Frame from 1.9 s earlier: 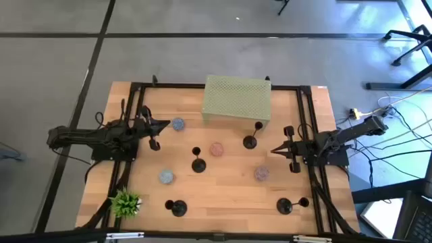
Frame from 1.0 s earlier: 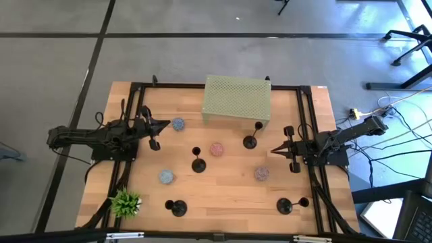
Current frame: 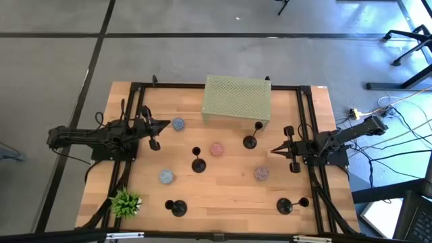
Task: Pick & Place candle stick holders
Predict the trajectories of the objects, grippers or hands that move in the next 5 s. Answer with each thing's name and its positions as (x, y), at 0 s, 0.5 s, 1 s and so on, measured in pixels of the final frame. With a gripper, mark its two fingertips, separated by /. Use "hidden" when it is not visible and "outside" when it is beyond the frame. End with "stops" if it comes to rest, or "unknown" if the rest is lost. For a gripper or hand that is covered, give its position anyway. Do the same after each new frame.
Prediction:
robot's left gripper: (171, 122)/(171, 122) (171, 122)/(171, 122) (171, 122)/(171, 122) (171, 122)/(171, 122) (171, 122)/(171, 122) (171, 122)/(171, 122) (168, 118)/(168, 118) (165, 116)/(165, 116) (164, 118)/(164, 118) (166, 113)/(167, 119) (176, 107)/(178, 114)
robot's right gripper: (271, 152)/(271, 151) (271, 152)/(271, 151) (271, 152)/(271, 151) (271, 152)/(271, 151) (273, 151)/(272, 151) (273, 144)/(273, 143) (275, 143)/(275, 142) (279, 127)/(279, 126) (276, 127)/(276, 126) (275, 134)/(275, 126) (264, 134)/(266, 125)

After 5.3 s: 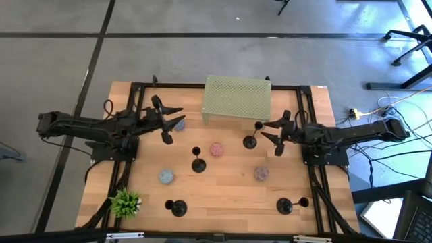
black candlestick holder: (252, 136) (252, 136) (252, 136) (252, 133) (252, 127) (256, 114) (259, 98) (261, 81) (262, 75) stops
robot's right gripper: (260, 132)/(263, 124) (255, 131)/(257, 123) (253, 131)/(254, 124) (253, 126)/(254, 124) (254, 118)/(254, 115) (255, 106)/(256, 103) (266, 79)/(268, 76) (262, 66)/(264, 64) (261, 62)/(263, 61) (260, 65)/(264, 62) (261, 68)/(269, 61)

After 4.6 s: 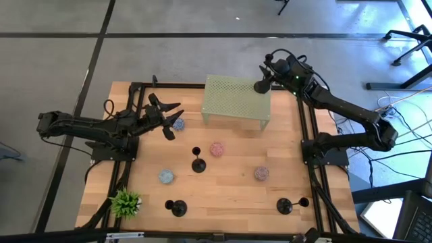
black candlestick holder: (198, 161) (198, 161) (198, 161) (198, 161) (198, 161) (198, 161) (199, 159) (207, 151) (216, 144) (222, 141) (224, 139)
robot's left gripper: (181, 104)/(184, 110) (181, 104)/(184, 110) (186, 117)/(188, 124) (189, 140)/(187, 147) (194, 150)/(192, 156) (198, 153)/(195, 159) (203, 154)/(201, 158) (206, 149)/(205, 151) (215, 136)/(215, 138) (227, 135)/(227, 136) (227, 133)/(227, 135)
robot's right gripper: (260, 66)/(264, 62) (262, 68)/(270, 61) (268, 80)/(275, 72) (263, 118)/(265, 108) (256, 141)/(255, 131) (250, 141)/(249, 131) (250, 141)/(249, 131) (238, 146)/(236, 135) (217, 144)/(217, 133) (215, 140)/(215, 134) (216, 136)/(216, 132)

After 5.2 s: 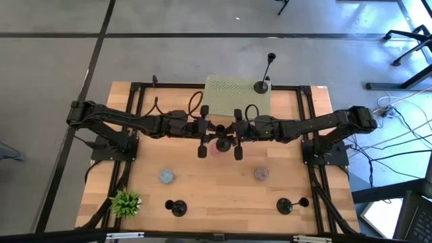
black candlestick holder: (223, 139) (222, 138) (224, 136) (227, 134) (229, 132) (238, 111) (243, 91) (241, 85) (242, 81) stops
robot's left gripper: (226, 132)/(226, 134) (226, 132)/(226, 134) (226, 130)/(226, 134) (224, 124)/(225, 129) (217, 121)/(218, 126) (214, 120)/(215, 125) (214, 120)/(215, 125) stops
robot's right gripper: (216, 136)/(216, 133) (216, 133)/(216, 131) (216, 133)/(217, 131) (218, 130)/(218, 128) (224, 123)/(224, 122) (236, 99)/(238, 97) (242, 75)/(244, 74) (238, 72)/(239, 71) (241, 67)/(242, 66) stops

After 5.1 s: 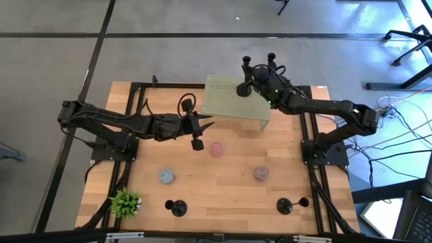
robot's right gripper: (243, 66)/(244, 65) (242, 66)/(244, 65) (242, 66)/(244, 65) (242, 68)/(244, 67) (243, 68)/(245, 67) (242, 67)/(244, 66) (242, 67)/(246, 65) (243, 69)/(248, 65) (243, 70)/(251, 64) stops

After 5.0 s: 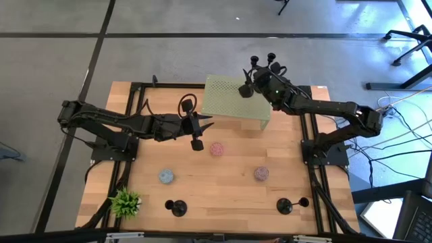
robot's left gripper: (212, 117)/(214, 122) (212, 117)/(214, 122) (212, 117)/(214, 122) (212, 117)/(214, 122) (213, 118)/(214, 123) (217, 132)/(217, 137) (220, 123)/(220, 128) (225, 101)/(225, 106) (240, 80)/(242, 88) (246, 80)/(249, 87) (249, 81)/(250, 85)
robot's right gripper: (244, 69)/(252, 64) (245, 77)/(254, 71) (248, 96)/(257, 89) (259, 128)/(264, 120) (266, 128)/(269, 123) (266, 126)/(268, 124) stops

